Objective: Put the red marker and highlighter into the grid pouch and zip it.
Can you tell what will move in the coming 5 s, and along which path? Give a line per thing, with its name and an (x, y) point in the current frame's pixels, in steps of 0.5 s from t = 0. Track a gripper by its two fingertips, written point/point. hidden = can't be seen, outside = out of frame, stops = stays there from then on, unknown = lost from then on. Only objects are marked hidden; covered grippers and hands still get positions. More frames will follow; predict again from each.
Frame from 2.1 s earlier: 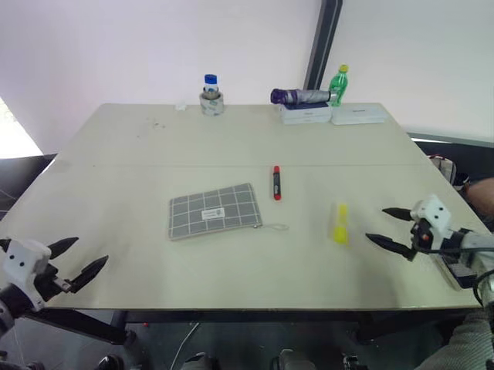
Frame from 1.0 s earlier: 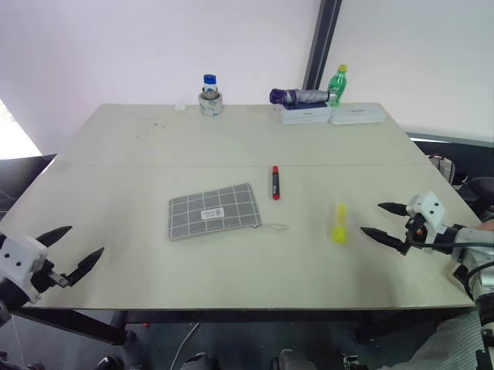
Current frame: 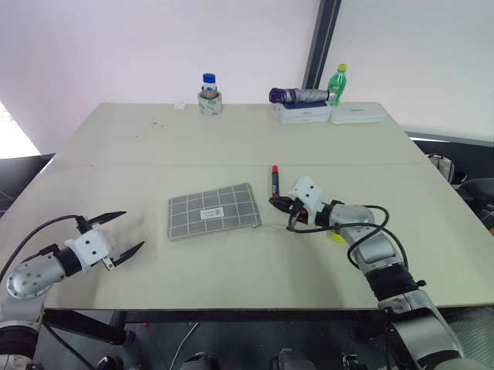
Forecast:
gray grid pouch: (214, 211) (212, 211) (210, 210) (213, 209) (215, 208) (208, 206) (209, 197) (215, 195) (220, 202) (234, 208) (250, 209)
left gripper: (127, 212)/(144, 241) (147, 208)/(158, 240) (164, 207)/(169, 236) (172, 215)/(175, 232) (175, 221)/(178, 229) (163, 219)/(169, 225) (167, 214)/(175, 219) (170, 212)/(178, 216) (180, 217)/(187, 222) (203, 230)/(209, 235) (216, 231)/(222, 237)
right gripper: (271, 198)/(269, 200) (261, 208)/(258, 210) (256, 208)/(254, 211) (260, 206)/(257, 208) (267, 198)/(264, 200) (277, 189)/(270, 199) (264, 205)/(249, 225) (253, 202)/(242, 209) (261, 209)/(259, 212) (247, 223)/(245, 226) (234, 238)/(231, 241)

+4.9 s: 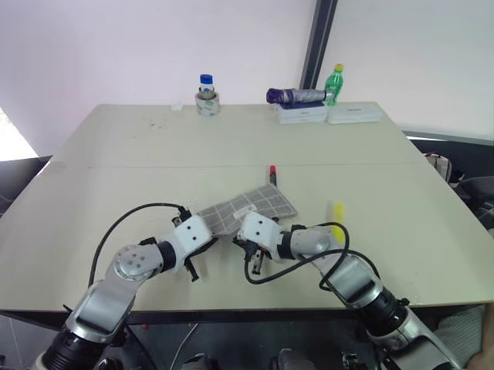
gray grid pouch: (245, 210) (270, 203) (268, 198) (250, 179) (218, 171) (205, 177) (209, 178) (211, 179) (220, 180) (228, 180) (234, 193)
red and black marker: (274, 183) (289, 183) (279, 183) (278, 183) (276, 182) (274, 182) (268, 180) (259, 183) (249, 192) (240, 191) (239, 197)
left gripper: (212, 233)/(218, 238) (233, 226)/(239, 230) (226, 212)/(232, 216) (207, 194)/(212, 197) (178, 189)/(183, 191) (165, 194)/(170, 197) (168, 195)/(174, 198) (172, 197)/(178, 200) (180, 198)/(186, 201) (190, 200)/(196, 203) (196, 201)/(201, 205)
right gripper: (235, 237)/(232, 240) (230, 239)/(228, 242) (235, 222)/(232, 227) (242, 191)/(233, 218) (267, 178)/(255, 195) (278, 183)/(268, 188) (276, 182)/(270, 187) (276, 186)/(272, 195) (263, 191)/(260, 200) (253, 188)/(250, 198) (250, 191)/(249, 203)

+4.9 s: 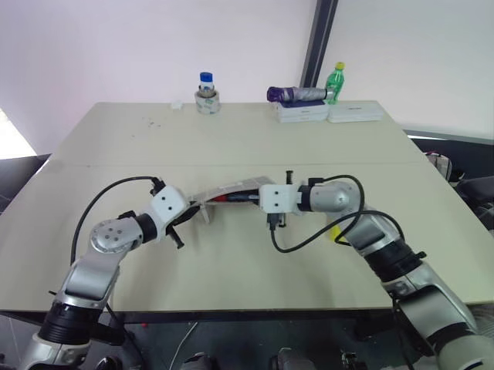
gray grid pouch: (233, 192) (238, 196) (242, 200) (242, 199) (242, 193) (241, 193) (239, 192) (238, 191) (242, 194) (246, 197) (251, 200)
yellow highlighter: (336, 222) (336, 222) (336, 222) (338, 222) (343, 223) (315, 219) (287, 215) (269, 210) (269, 212) (264, 211) (259, 209)
left gripper: (196, 201)/(201, 206) (197, 199)/(202, 204) (199, 197)/(203, 202) (197, 194)/(201, 199) (201, 192)/(205, 197) (199, 192)/(204, 197) (198, 192)/(203, 198) (198, 193)/(202, 198) (201, 192)/(205, 197) (208, 198)/(211, 204) (215, 207)/(218, 213)
right gripper: (250, 193)/(249, 201) (250, 187)/(248, 208) (250, 181)/(246, 215) (287, 187)/(277, 216) (348, 218)/(330, 223) (326, 218)/(312, 226) (304, 218)/(293, 228) (289, 217)/(282, 228) (288, 217)/(280, 229) (283, 214)/(276, 225) (276, 209)/(272, 220)

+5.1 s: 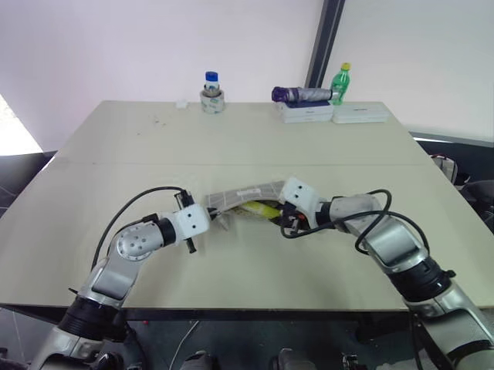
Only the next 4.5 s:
gray grid pouch: (252, 199) (253, 193) (255, 202) (260, 204) (264, 206) (267, 208) (255, 207) (243, 205) (247, 206) (250, 207)
left gripper: (216, 207)/(218, 214) (218, 202)/(222, 207) (213, 197)/(218, 202) (217, 199)/(222, 203) (221, 201)/(226, 205) (225, 202)/(229, 206) (213, 203)/(217, 208) (202, 205)/(205, 210) (183, 203)/(196, 221) (161, 198)/(181, 224)
right gripper: (274, 207)/(269, 220) (279, 196)/(263, 224) (287, 185)/(278, 215) (268, 196)/(256, 220) (249, 208)/(234, 225) (228, 218)/(218, 224) (256, 221)/(249, 225) (284, 224)/(279, 227) (300, 212)/(290, 227) (316, 200)/(303, 221)

